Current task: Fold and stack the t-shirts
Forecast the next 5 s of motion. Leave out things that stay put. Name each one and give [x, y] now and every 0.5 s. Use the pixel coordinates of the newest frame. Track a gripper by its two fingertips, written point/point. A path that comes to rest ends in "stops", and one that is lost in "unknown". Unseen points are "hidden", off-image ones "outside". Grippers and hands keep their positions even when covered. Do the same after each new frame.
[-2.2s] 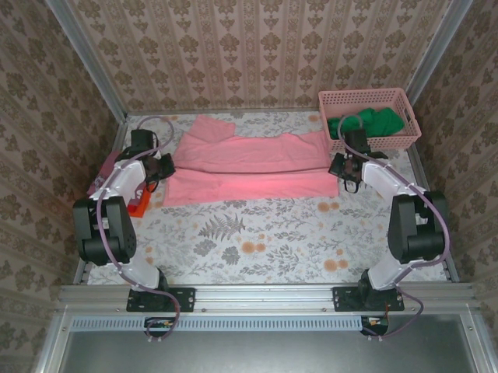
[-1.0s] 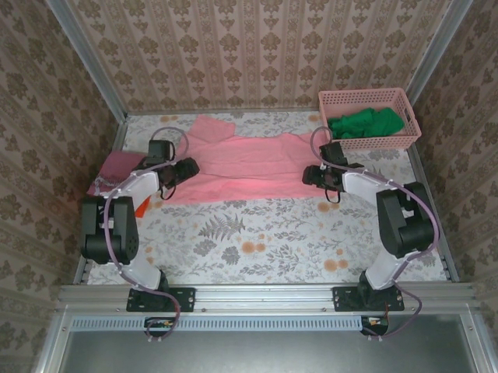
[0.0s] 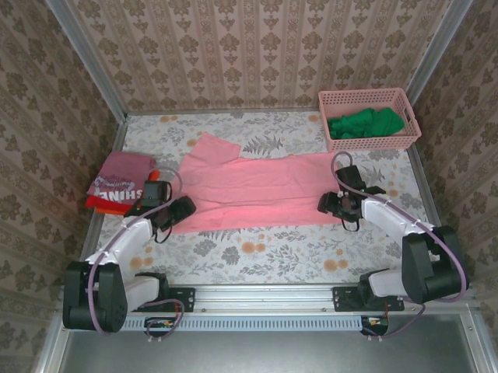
robot's left gripper: [173, 218]/[190, 208] [179, 189]/[196, 181] [181, 202]/[200, 192] [171, 153]/[187, 150] [183, 156]/[191, 155] [193, 162]/[199, 161] [198, 163]/[198, 163] [195, 163]/[198, 163] [191, 161]/[194, 161] stops
robot's right gripper: [323, 207]/[339, 213] [299, 191]/[315, 195] [306, 204]/[321, 209] [303, 193]/[319, 198] [303, 193]/[319, 198] [303, 195]/[319, 200] [303, 195]/[318, 199] [303, 192]/[318, 196] [303, 193]/[318, 197] [302, 193]/[318, 198] [302, 189]/[317, 194]

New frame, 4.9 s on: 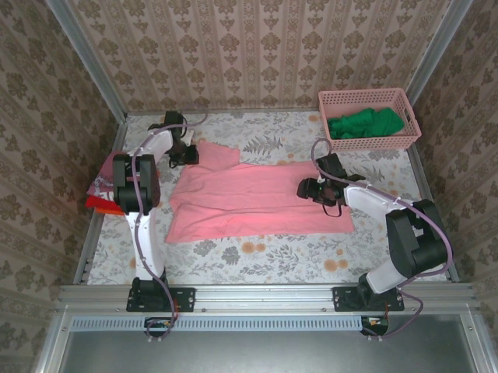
pink t-shirt: [254, 197] [254, 197] [254, 197] [254, 196] [254, 195] [254, 195] [254, 192] [255, 193] [255, 199] [255, 206] [255, 209]
robot's left gripper: [192, 163]/[196, 163] [193, 163]/[193, 163] [189, 157]/[189, 157] [188, 156]/[188, 156] [188, 156]/[188, 156] [189, 156]/[189, 156] [185, 149]/[185, 149] [188, 152]/[188, 152] [182, 163]/[182, 163] [177, 178]/[177, 178] [179, 197]/[179, 197]
robot's right gripper: [302, 192]/[317, 196] [306, 185]/[321, 190] [322, 162]/[335, 167] [333, 156]/[340, 160] [335, 157]/[342, 161] [339, 157]/[339, 157] [339, 154]/[339, 154] [344, 158]/[344, 158] [349, 173]/[349, 173] [352, 190]/[352, 190] [352, 202]/[352, 202]

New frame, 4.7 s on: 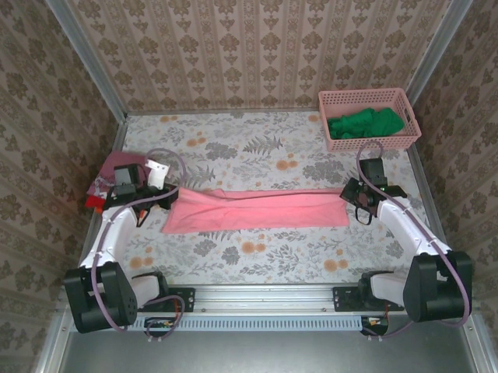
pink t-shirt: [255, 209] [255, 209] [255, 209] [256, 209] [256, 205] [257, 193] [259, 192] [262, 191] [262, 189] [277, 185] [293, 182]
robot's left gripper: [178, 189]/[178, 189] [179, 202]/[179, 202] [174, 211]/[183, 214] [174, 189]/[196, 188] [191, 199]/[199, 195] [199, 155]/[210, 152] [210, 145]/[228, 144] [190, 142]/[215, 144] [186, 171]/[213, 175] [205, 169]/[230, 176] [227, 170]/[248, 180]
robot's right gripper: [352, 194]/[352, 194] [352, 209]/[352, 209] [346, 209]/[356, 216] [316, 189]/[333, 195] [311, 199]/[325, 204] [306, 224]/[323, 227] [295, 205]/[312, 206] [249, 150]/[263, 151] [211, 155]/[223, 157] [246, 139]/[258, 144] [284, 134]/[297, 140]

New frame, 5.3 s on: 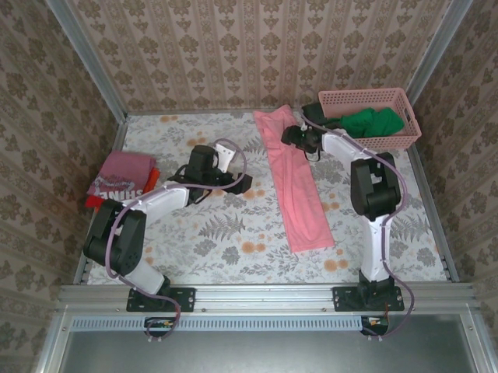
pink t-shirt: [295, 181] [291, 182] [287, 184] [284, 185] [284, 185] [284, 185] [282, 174] [283, 166] [283, 163] [282, 160] [282, 158]
robot's left gripper: [229, 169]/[250, 179] [225, 166]/[246, 175] [216, 171]/[237, 179] [224, 180]/[237, 201] [224, 193]/[235, 216] [223, 193]/[234, 216] [223, 192]/[234, 216] [225, 190]/[235, 215] [227, 186]/[238, 210] stops
robot's right gripper: [286, 140]/[300, 145] [290, 200]/[306, 204] [273, 209]/[290, 208] [283, 229]/[290, 208] [290, 259]/[288, 244] [290, 251]/[290, 250] [286, 227]/[286, 227] [286, 190]/[286, 190] [284, 171]/[284, 171] [283, 165]/[283, 165] [280, 160]/[280, 160]

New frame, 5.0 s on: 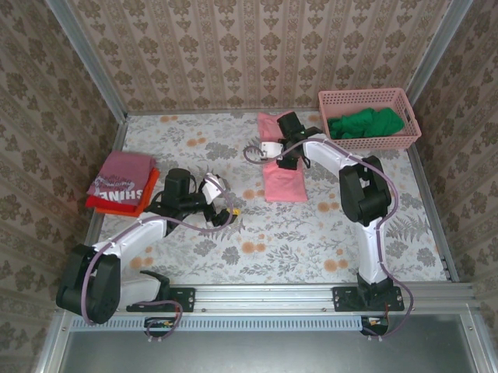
pink t-shirt: [282, 158] [282, 156] [282, 156] [282, 156] [282, 157] [283, 166] [284, 181] [285, 187] stops
robot's left gripper: [228, 186]/[239, 210] [228, 185]/[239, 209] [228, 185]/[239, 209] [225, 180]/[238, 202] [224, 178]/[238, 200] [215, 164]/[236, 165] [248, 170]/[258, 164] [258, 170]/[262, 167] [265, 171]/[265, 170] [266, 176]/[266, 176] [264, 183]/[264, 183]
robot's right gripper: [280, 160]/[280, 160] [282, 157]/[282, 156] [282, 159]/[285, 144] [282, 197]/[283, 181] [282, 198]/[282, 192] [283, 206]/[283, 206] [284, 221]/[284, 221] [285, 227]/[285, 227] [286, 229]/[286, 228] [285, 223]/[285, 223] [283, 188]/[283, 188]

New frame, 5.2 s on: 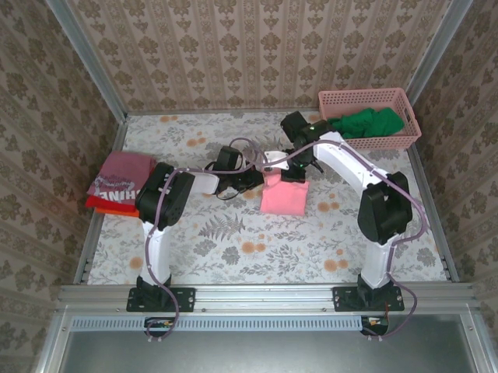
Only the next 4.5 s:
robot's left gripper: [265, 183]/[265, 183] [264, 184]/[264, 184] [264, 184]/[264, 184] [264, 184]/[264, 184] [263, 183]/[263, 183] [255, 189]/[261, 185] [240, 187]/[252, 179] [258, 171]/[259, 170] [257, 173]/[265, 169] [252, 181]/[266, 176]
robot's right gripper: [283, 179]/[283, 179] [278, 164]/[278, 164] [278, 155]/[278, 155] [277, 160]/[277, 158] [277, 158]/[283, 137] [287, 145]/[308, 141] [286, 161]/[297, 163] [291, 163]/[291, 163] [294, 166]/[307, 171] [294, 176]/[304, 180]

